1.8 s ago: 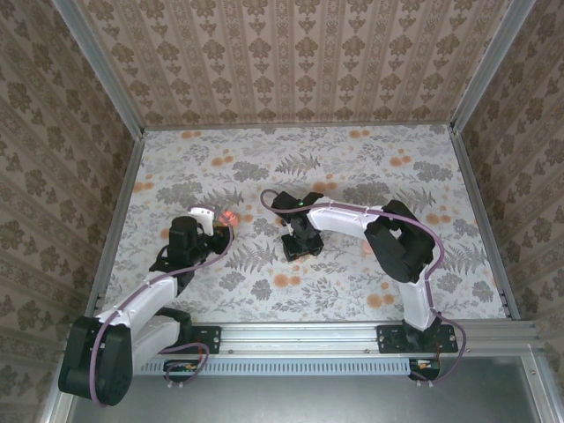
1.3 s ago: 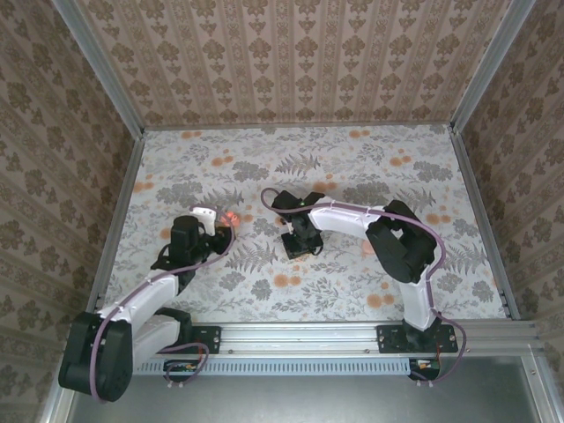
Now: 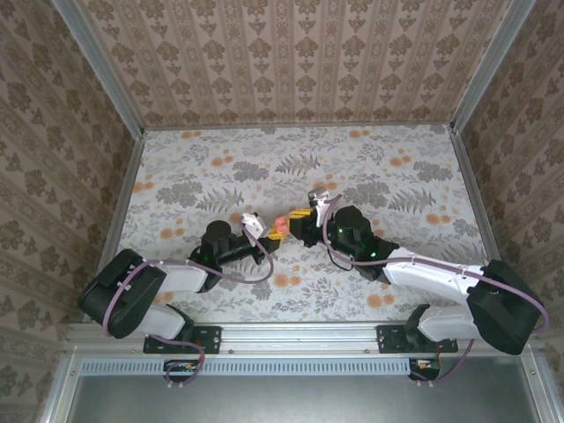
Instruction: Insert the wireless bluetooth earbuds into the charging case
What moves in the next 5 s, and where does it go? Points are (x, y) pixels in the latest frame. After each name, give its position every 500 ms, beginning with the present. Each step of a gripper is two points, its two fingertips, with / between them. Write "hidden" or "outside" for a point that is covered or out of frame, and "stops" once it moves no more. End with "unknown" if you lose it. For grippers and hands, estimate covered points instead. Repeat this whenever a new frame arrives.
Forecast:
pink charging case: (282, 224) (284, 217) (285, 212) (285, 211) (284, 211) (283, 210) (276, 220) (265, 228) (259, 231) stops
pink earbud: (287, 217) hidden hidden hidden hidden (302, 256) stops
robot's left gripper: (282, 231)/(284, 234) (283, 225)/(286, 228) (284, 220)/(286, 224) (284, 219)/(286, 223) (283, 219)/(285, 222) (281, 217)/(284, 220) (275, 227)/(277, 231) (262, 236)/(265, 238) (255, 239)/(259, 242) stops
robot's right gripper: (288, 217)/(292, 214) (282, 215)/(286, 212) (281, 216)/(285, 213) (281, 216)/(285, 213) (280, 218)/(290, 212) (291, 221)/(302, 215) (307, 229)/(319, 225) (303, 247)/(316, 242) (296, 255)/(307, 250) (294, 258)/(303, 253) (295, 259)/(301, 256)

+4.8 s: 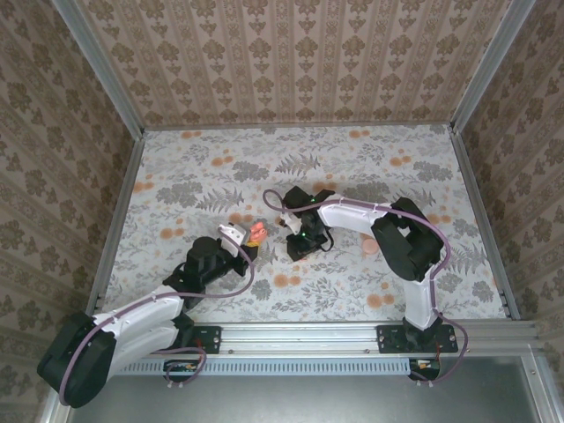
pink charging case: (258, 232) (259, 234) (261, 235) (262, 234) (264, 234) (264, 234) (262, 233) (263, 233) (275, 230) (293, 225) (300, 220)
pink earbud: (302, 258) hidden hidden (326, 267) (326, 266) (326, 266) (326, 266) (326, 265) hidden hidden (310, 216)
robot's left gripper: (254, 240)/(258, 242) (255, 242)/(258, 244) (257, 243)/(260, 246) (259, 243)/(262, 245) (259, 242)/(262, 244) (259, 242)/(262, 244) (258, 241)/(261, 244) (258, 240)/(261, 243) (269, 243)/(272, 246) (291, 231)/(293, 234) (297, 227)/(299, 231)
robot's right gripper: (295, 259)/(301, 256) (300, 258)/(305, 256) (318, 263)/(324, 261) (320, 263)/(332, 262) (324, 251)/(336, 248) (321, 267)/(332, 262) (320, 268)/(330, 264) (323, 268)/(329, 265) (319, 244)/(325, 241) (319, 224)/(325, 223) (308, 217)/(313, 215)

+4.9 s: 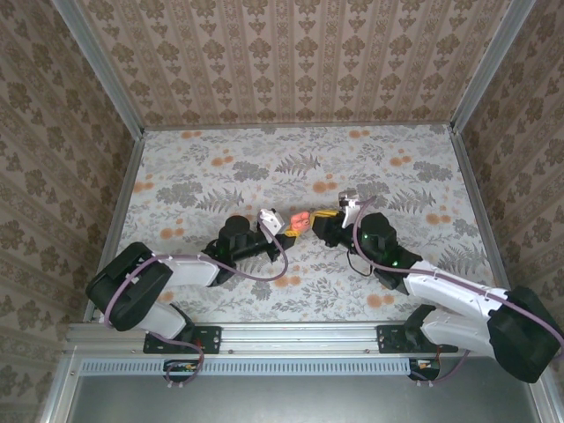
pink charging case: (300, 221) (301, 218) (301, 218) (302, 217) (302, 215) (303, 215) (303, 215) (294, 214) (279, 214) (265, 213) (249, 215)
pink earbud: (310, 216) hidden (300, 214) hidden hidden hidden hidden hidden hidden (293, 249) (293, 249)
robot's left gripper: (296, 228)/(299, 232) (298, 226)/(300, 229) (299, 225)/(301, 229) (300, 225)/(302, 228) (300, 223)/(303, 226) (301, 222)/(303, 226) (301, 223)/(303, 227) (300, 223)/(302, 226) (286, 216)/(289, 219) (265, 220)/(268, 222) (248, 223)/(252, 225)
robot's right gripper: (311, 216)/(316, 214) (300, 223)/(304, 221) (300, 217)/(305, 215) (299, 217)/(303, 215) (299, 217)/(303, 215) (300, 220)/(305, 218) (300, 221)/(306, 218) (300, 220)/(307, 217) (299, 222)/(308, 219) (305, 232)/(316, 225) (302, 249)/(305, 236)

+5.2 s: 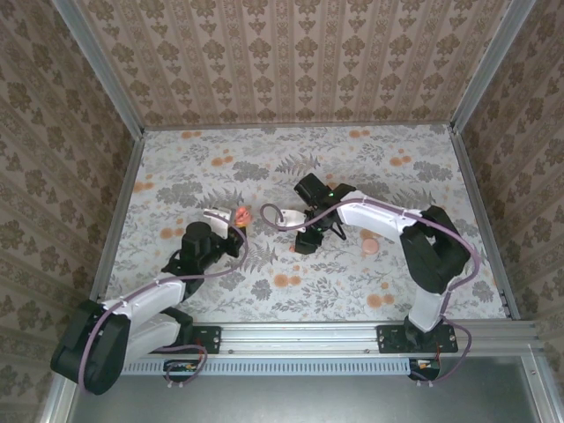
pink charging case: (242, 216) (234, 214) (231, 214) (231, 214) (234, 215) (249, 202) (270, 180) (283, 172) (289, 171) (290, 172) (284, 181)
pink earbud: (293, 249) hidden hidden hidden hidden hidden (286, 182) (290, 172) (289, 169) (290, 170) (294, 174)
robot's left gripper: (240, 224)/(244, 225) (230, 223)/(234, 224) (229, 221)/(233, 222) (229, 222)/(233, 223) (231, 222)/(234, 223) (248, 212)/(252, 213) (273, 185)/(276, 187) (282, 180)/(285, 183) (289, 181)/(292, 183) (292, 180)/(294, 182) (279, 192)/(282, 194)
robot's right gripper: (297, 248)/(299, 235) (294, 249)/(293, 237) (294, 253)/(293, 244) (291, 251)/(290, 245) (288, 245)/(288, 241) (286, 212)/(289, 209) (287, 181)/(290, 178) (289, 173)/(293, 170) (287, 173)/(291, 171) (287, 171)/(290, 168) (296, 185)/(299, 182)

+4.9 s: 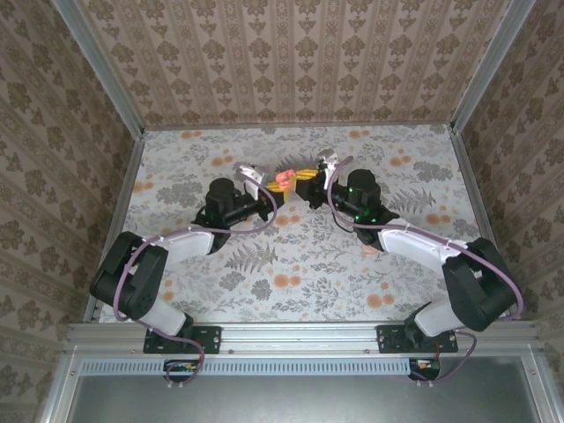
pink charging case: (285, 179) (278, 190) (276, 198) (277, 205) (276, 207) (275, 207) (275, 207) (276, 209) (280, 212) (293, 207) (301, 196)
pink earbud: (294, 174) hidden hidden hidden (333, 262) (333, 262) (333, 262) (334, 262) (331, 256) hidden hidden
robot's left gripper: (285, 188)/(287, 190) (275, 198)/(278, 200) (273, 206)/(276, 208) (274, 212)/(276, 215) (272, 213)/(275, 216) (271, 213)/(274, 216) (271, 213)/(274, 216) (271, 214)/(274, 217) (276, 218)/(278, 221) (289, 213)/(291, 216) (298, 203)/(300, 206)
robot's right gripper: (293, 177)/(296, 175) (314, 215)/(318, 215) (330, 241)/(334, 241) (332, 261)/(337, 261) (328, 249)/(342, 250) (331, 255)/(345, 256) (330, 262)/(342, 263) (331, 263)/(338, 263) (328, 255)/(334, 256) (323, 213)/(328, 214) (317, 193)/(321, 193)

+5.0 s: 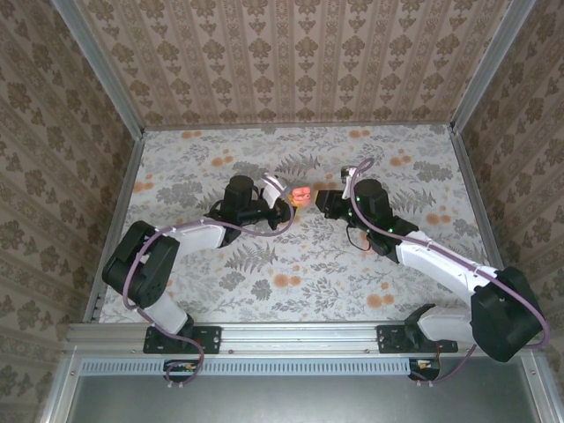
pink charging case: (301, 196) (303, 192) (304, 192) (304, 190) (305, 189) (305, 189) (304, 187) (307, 189) (312, 197) (315, 204) (315, 204)
robot's left gripper: (298, 203)/(300, 206) (300, 199)/(302, 202) (302, 199)/(304, 202) (302, 197)/(304, 200) (302, 196)/(304, 199) (301, 197)/(304, 200) (301, 196)/(303, 199) (303, 194)/(305, 198) (307, 203)/(307, 207) (309, 208)/(309, 213) (309, 208)/(309, 212)
robot's right gripper: (317, 193)/(321, 193) (309, 192)/(312, 192) (302, 188)/(306, 188) (301, 189)/(305, 189) (301, 190)/(306, 190) (300, 191)/(308, 191) (300, 190)/(311, 190) (314, 183)/(331, 179) (328, 205)/(346, 185) (318, 220)/(328, 196) (314, 216)/(320, 195)

